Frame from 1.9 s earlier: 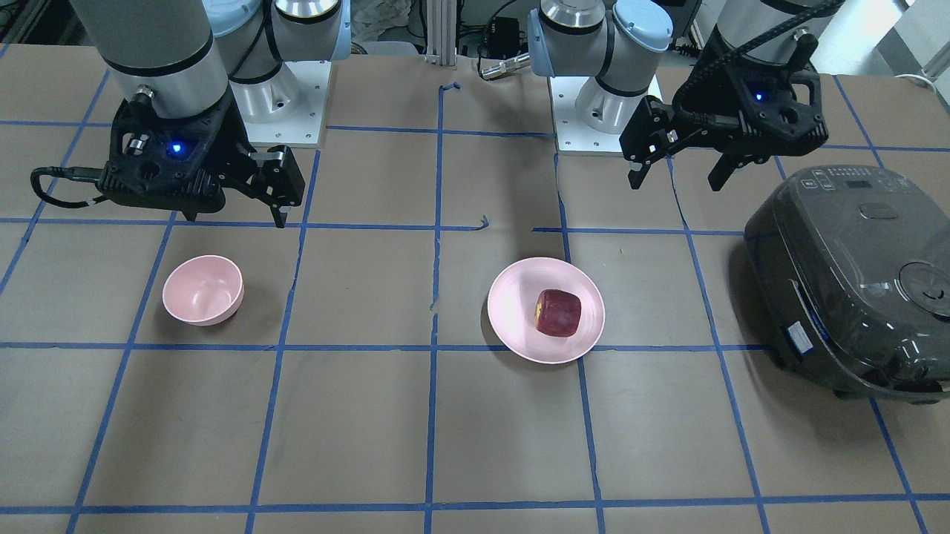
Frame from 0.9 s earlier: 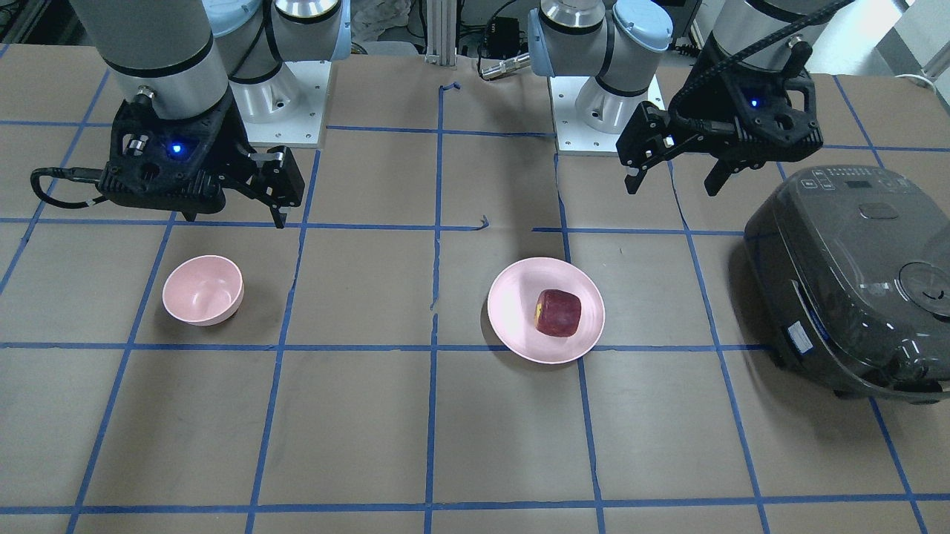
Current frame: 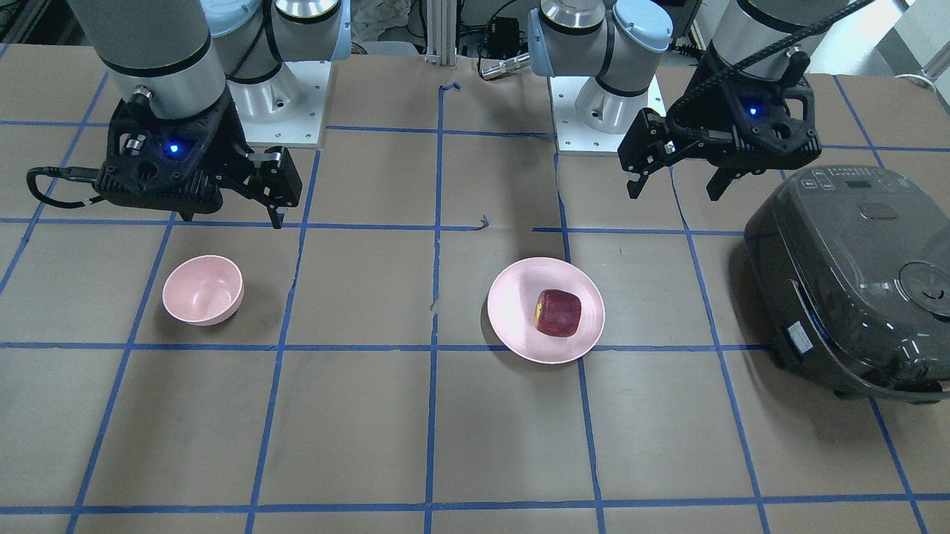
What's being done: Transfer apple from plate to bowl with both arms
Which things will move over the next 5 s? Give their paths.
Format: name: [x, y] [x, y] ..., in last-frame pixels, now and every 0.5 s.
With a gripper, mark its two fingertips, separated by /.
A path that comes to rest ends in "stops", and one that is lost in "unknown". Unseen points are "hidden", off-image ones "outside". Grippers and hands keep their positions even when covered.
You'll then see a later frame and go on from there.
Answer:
dark red apple: [558, 311] [558, 311] [558, 311] [558, 312] [558, 313] [558, 314] [554, 315] [536, 317] [524, 317] [519, 317] [515, 318]
robot's left gripper: [708, 195]/[635, 195] [712, 197]/[639, 197] [683, 221]/[615, 220] [624, 282]/[567, 279] [595, 304]/[543, 303] [586, 321]/[539, 321] [583, 323]/[545, 323] [562, 321]/[522, 323] [548, 320]/[508, 323] [541, 319]/[501, 322] [534, 320]/[495, 323]
robot's right gripper: [276, 219]/[195, 213] [275, 220]/[194, 213] [275, 219]/[194, 213] [275, 219]/[195, 213] [275, 219]/[195, 213] [275, 220]/[195, 213] [274, 220]/[193, 213] [273, 220]/[193, 213] [273, 220]/[192, 213] [263, 228]/[183, 223] [199, 261]/[131, 258]

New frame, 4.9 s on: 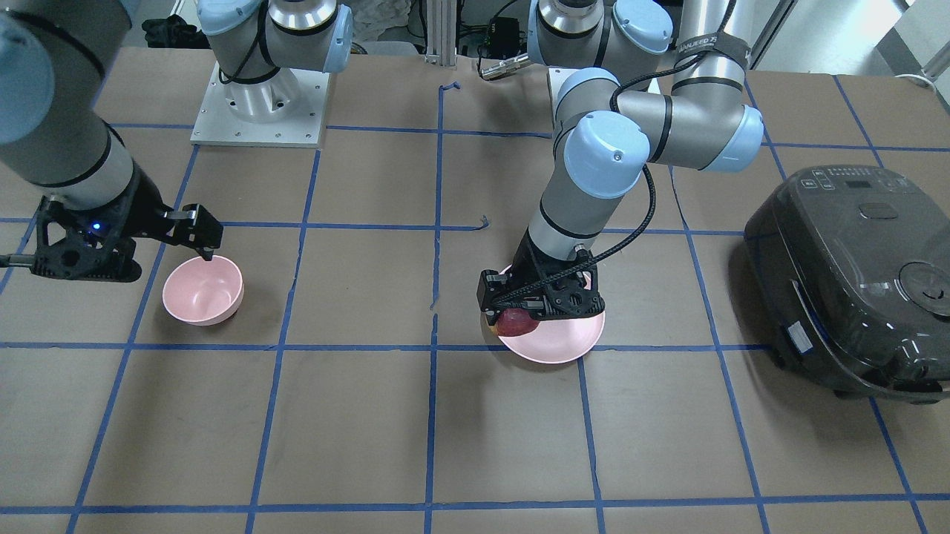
dark red apple: [515, 317] [514, 320] [514, 323] [512, 322] [511, 320] [504, 316] [485, 307] [440, 294] [381, 279] [361, 276] [352, 277]
small pink bowl: [203, 289] [203, 289] [203, 289] [259, 286] [316, 284] [352, 282] stops
robot's left gripper: [535, 319]/[495, 323] [534, 323]/[494, 326] [535, 326]/[494, 329] [533, 327]/[491, 330] [532, 324]/[490, 327] [533, 321]/[492, 324] [524, 317]/[482, 320] [449, 286]/[407, 288] [400, 283]/[360, 287] [375, 279]/[336, 282] [377, 283]/[338, 286]
robot's right gripper: [208, 252]/[137, 249] [188, 284]/[135, 281] [191, 285]/[166, 285] [193, 293]/[190, 293] [291, 293]/[288, 293] [332, 281]/[319, 282] [310, 286]/[259, 286] [277, 219]/[206, 217] [265, 200]/[190, 198] [264, 199]/[188, 197] [259, 199]/[182, 196]

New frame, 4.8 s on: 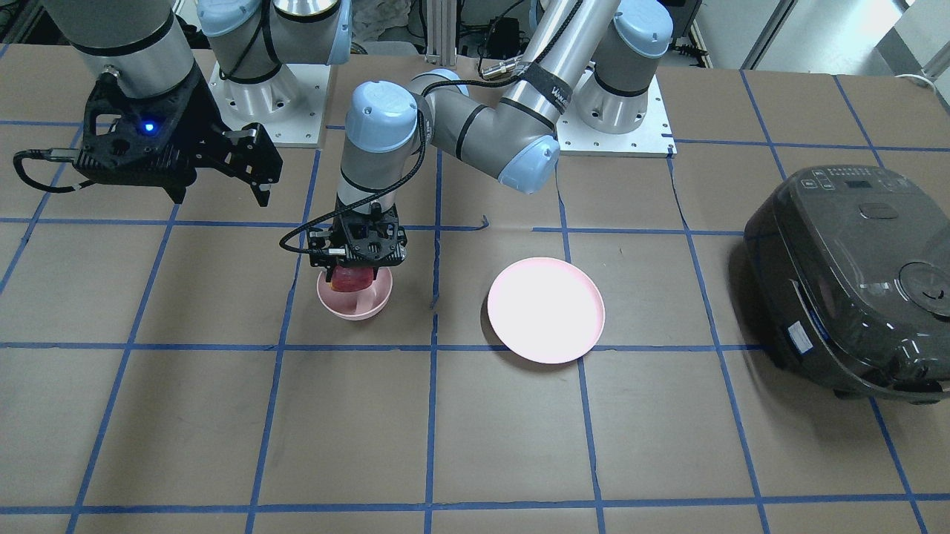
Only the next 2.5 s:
robot's left gripper: [373, 280]/[333, 282] [386, 284]/[337, 288] [394, 282]/[338, 283] [491, 281]/[432, 278] [627, 233]/[565, 233] [679, 186]/[609, 189]

